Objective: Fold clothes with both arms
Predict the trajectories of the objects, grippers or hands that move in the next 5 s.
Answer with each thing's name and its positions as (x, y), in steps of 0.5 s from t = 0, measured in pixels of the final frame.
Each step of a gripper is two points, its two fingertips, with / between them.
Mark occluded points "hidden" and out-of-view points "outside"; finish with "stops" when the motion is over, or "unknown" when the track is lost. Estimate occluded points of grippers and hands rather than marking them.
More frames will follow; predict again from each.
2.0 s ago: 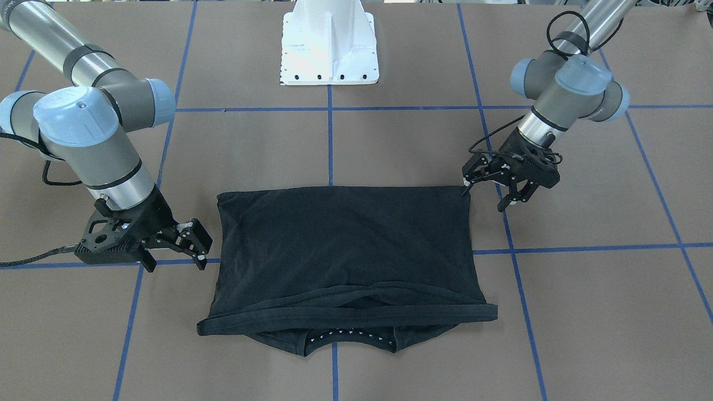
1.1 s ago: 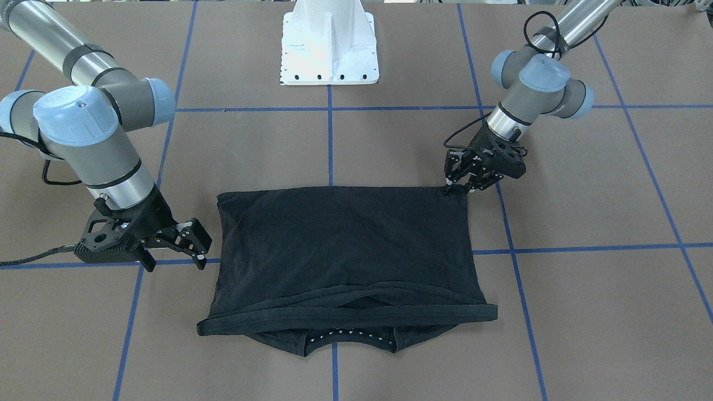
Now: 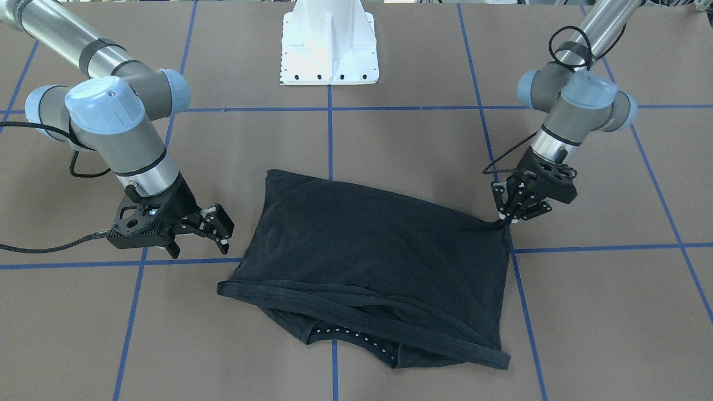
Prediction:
black t-shirt: (374, 273) (394, 286) (414, 300) stops
robot's left gripper: (499, 228)/(497, 228) (554, 315)/(553, 315) (572, 334)/(559, 329) (597, 296)/(554, 277) (600, 289)/(557, 269) stops
robot's right gripper: (225, 252)/(180, 255) (228, 250)/(183, 254) (238, 250)/(193, 253) (297, 268)/(254, 267) (326, 279)/(293, 274) (327, 279)/(299, 274) (324, 282)/(300, 277) (322, 282)/(307, 279) (323, 281)/(299, 280) (320, 282)/(296, 280) (311, 282)/(310, 282)

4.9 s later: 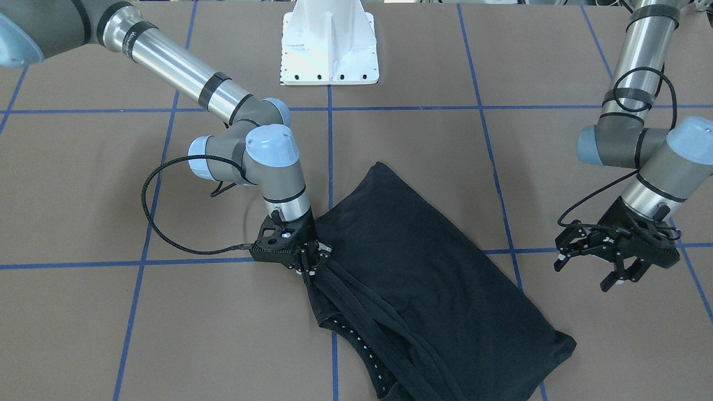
black t-shirt: (419, 303) (419, 302) (412, 296) (394, 283) (390, 273) (385, 262) stops
robot's right gripper: (313, 282)/(307, 282) (312, 280)/(312, 280) (299, 263)/(299, 263) (301, 200)/(301, 200) (313, 168)/(312, 168) (317, 176)/(295, 178) (355, 196)/(314, 197) (353, 210)/(314, 208) (352, 219)/(315, 214) (346, 223)/(310, 219) (337, 225)/(301, 222)

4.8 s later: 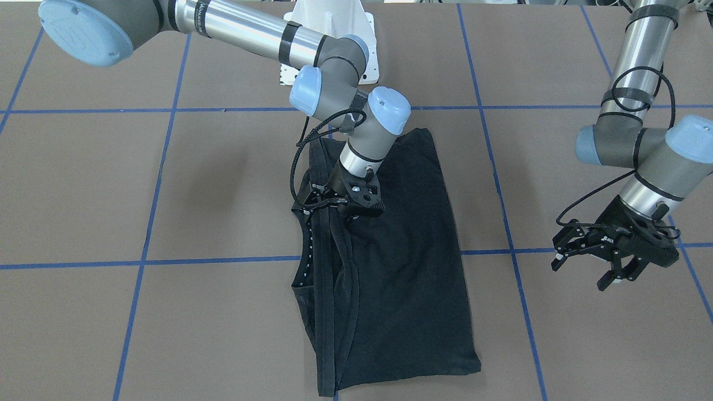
robot's right gripper: (343, 224)/(307, 221) (323, 221)/(287, 219) (288, 208)/(249, 207) (322, 204)/(281, 204) (338, 192)/(299, 189) (336, 177)/(301, 169) (323, 176)/(289, 167) (295, 168)/(259, 159) (276, 170)/(237, 163) (333, 211)/(291, 208) (354, 255)/(312, 253)

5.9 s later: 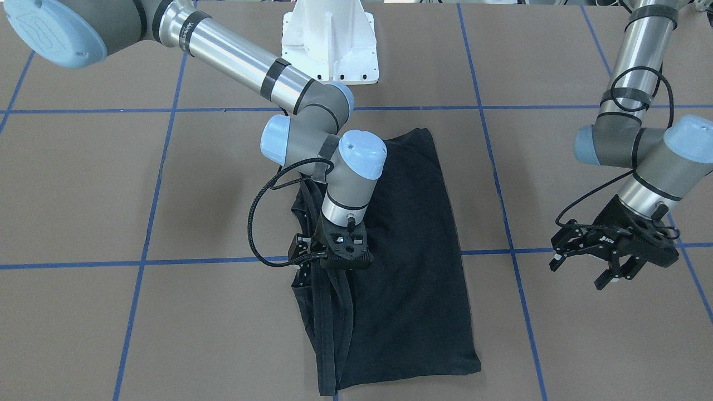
robot's left gripper: (595, 287)/(553, 269) (594, 287)/(552, 269) (593, 287)/(551, 269) (568, 267)/(528, 252) (498, 194)/(466, 180) (458, 153)/(430, 143) (443, 150)/(418, 144) (434, 144)/(412, 138) (429, 140)/(410, 136) (419, 139)/(419, 139) (418, 139)/(417, 139)
robot's right gripper: (341, 276)/(301, 275) (298, 286)/(255, 289) (258, 274)/(212, 278) (289, 238)/(242, 238) (288, 178)/(245, 179) (293, 163)/(251, 165) (293, 163)/(251, 165) (293, 163)/(251, 165) (293, 163)/(251, 165) (296, 162)/(254, 163) (314, 165)/(276, 165)

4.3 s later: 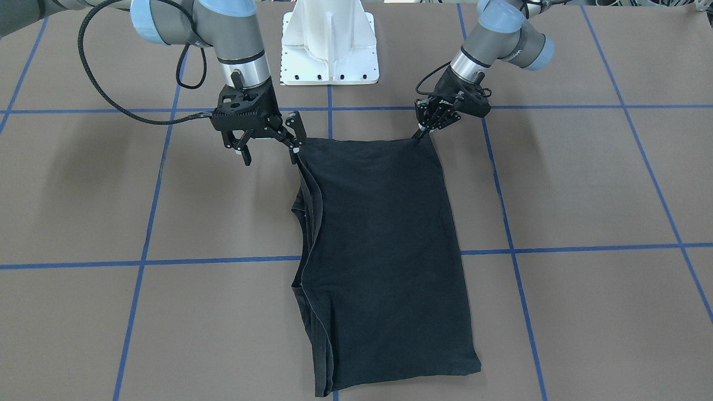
black t-shirt: (383, 261) (383, 261) (383, 261) (383, 261) (383, 261) (383, 261) (382, 260) (374, 252) (366, 245) (347, 210) (342, 201)
robot's left gripper: (420, 139)/(417, 139) (419, 139)/(418, 139) (418, 138)/(417, 138) (417, 137)/(416, 137) (417, 137)/(416, 137) (417, 137)/(416, 137) (417, 137)/(416, 137) (416, 136)/(415, 136) (410, 125)/(409, 125) (394, 91)/(393, 91) (377, 67)/(376, 67)
robot's right gripper: (293, 163)/(251, 164) (308, 161)/(269, 162) (323, 179)/(285, 178) (325, 195)/(290, 192) (321, 199)/(291, 196) (316, 200)/(298, 198) (315, 197)/(301, 196) (307, 194)/(306, 194) (298, 171)/(297, 171) (286, 128)/(285, 129) (277, 129)/(276, 129)

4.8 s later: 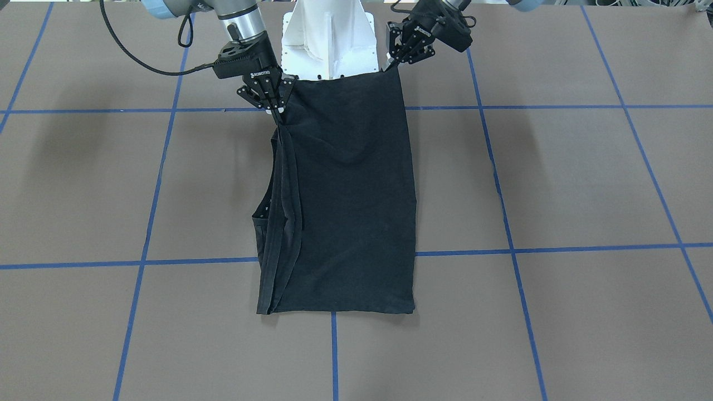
black t-shirt: (342, 197) (341, 205) (340, 212) (340, 221) (339, 233) (338, 246) (338, 252) (340, 256) stops
robot's left gripper: (385, 73)/(385, 73) (376, 72)/(375, 72) (395, 107)/(394, 107) (409, 155)/(408, 155) (408, 218)/(407, 218) (400, 273)/(399, 273) (410, 301)/(409, 301) (420, 301)/(403, 300) (479, 255)/(437, 243) (492, 241)/(450, 227) (493, 241)/(451, 227)
robot's right gripper: (282, 124)/(281, 124) (270, 139)/(269, 139) (278, 162)/(277, 162) (274, 183)/(273, 183) (279, 208)/(278, 208) (281, 232)/(280, 231) (282, 254)/(281, 254) (287, 274)/(273, 272) (310, 265)/(265, 264) (327, 232)/(283, 233) (352, 205)/(322, 207)

